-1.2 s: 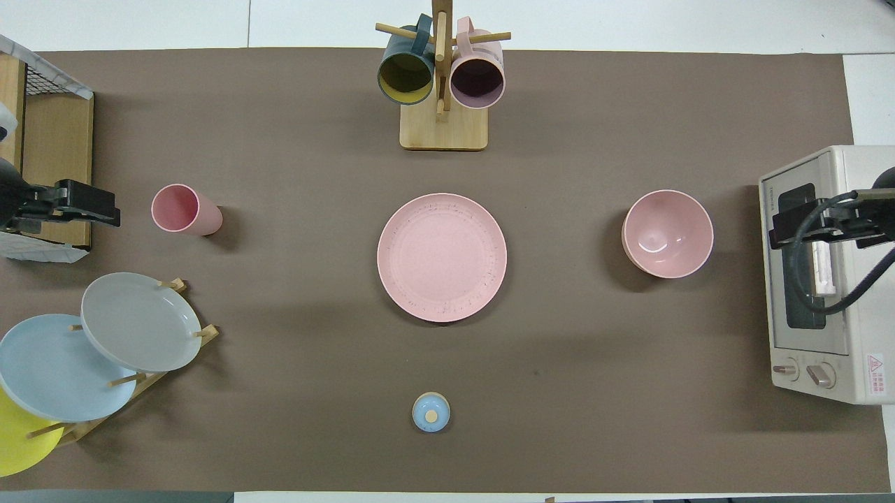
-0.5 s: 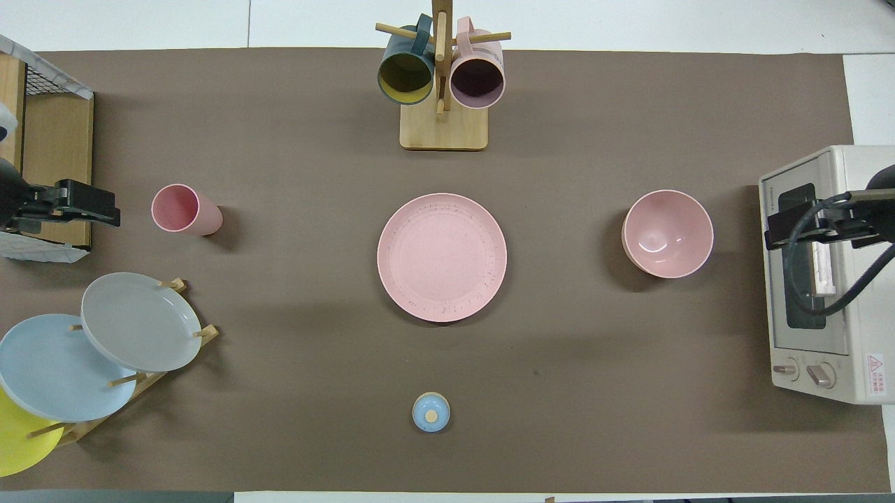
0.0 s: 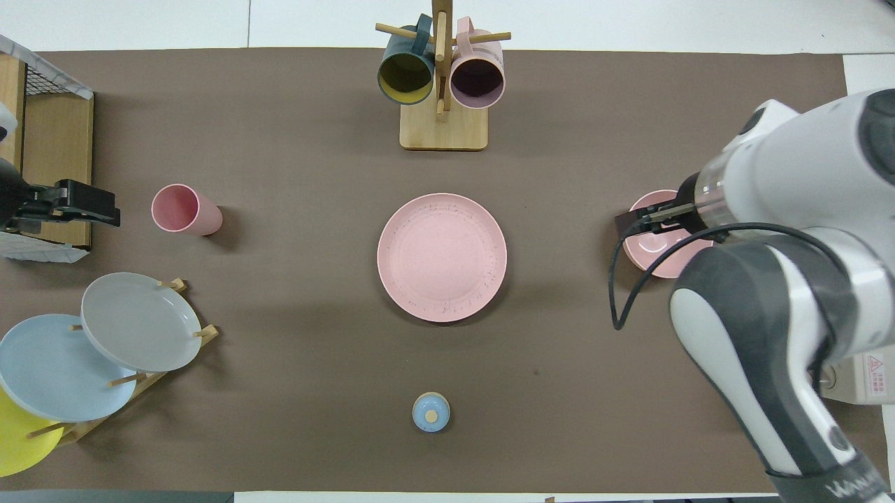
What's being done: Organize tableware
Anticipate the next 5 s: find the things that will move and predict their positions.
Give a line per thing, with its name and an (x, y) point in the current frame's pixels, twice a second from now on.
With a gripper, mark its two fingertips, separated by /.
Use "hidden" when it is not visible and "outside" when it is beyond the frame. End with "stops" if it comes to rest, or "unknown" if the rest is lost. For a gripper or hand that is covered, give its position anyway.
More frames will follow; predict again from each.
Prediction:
pink bowl: (666, 235) (666, 235) (662, 236) hidden (451, 258) (441, 255) (436, 261) (436, 261) hidden (436, 261) (436, 261)
pink cup: (186, 210) (186, 210) (186, 210) (186, 210) (186, 210) (186, 210) (186, 210) (186, 209) (189, 202) (231, 191) (414, 224)
robot's left gripper: (110, 217)/(35, 223) (110, 217)/(35, 223) (111, 217)/(35, 224) (111, 216)/(35, 224) (172, 187)/(110, 196) (211, 179)/(158, 190) (225, 194)/(174, 206) (219, 204)/(198, 208) (206, 201)/(204, 202) (252, 181)/(250, 181) (432, 220)/(429, 221)
robot's right gripper: (688, 215)/(626, 227) (647, 241)/(598, 250) (619, 252)/(607, 255) (567, 234)/(565, 235) (403, 275)/(401, 276) (401, 259)/(398, 259) (394, 271)/(391, 271) (401, 266)/(388, 268) (467, 222)/(408, 229) (697, 211)/(619, 217) (766, 241)/(689, 244)

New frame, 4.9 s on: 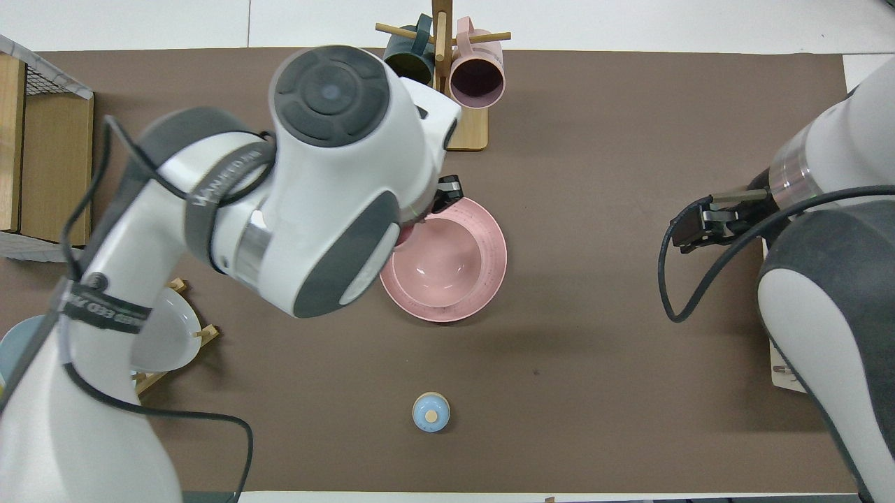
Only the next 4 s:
pink cup: (414, 224) hidden hidden hidden (436, 257) stops
robot's left gripper: (417, 213)/(413, 214) (454, 233)/(452, 234) (455, 241)/(452, 242) (457, 245)/(454, 246) (469, 233)/(434, 248) (364, 193)/(301, 221) (114, 226)/(32, 243) (88, 230)/(10, 242) (118, 233)/(42, 242)
robot's right gripper: (762, 242)/(683, 245) (784, 249)/(707, 253) (794, 250)/(717, 253) (810, 243)/(732, 245) (824, 246)/(746, 244) (835, 246)/(757, 243) stops

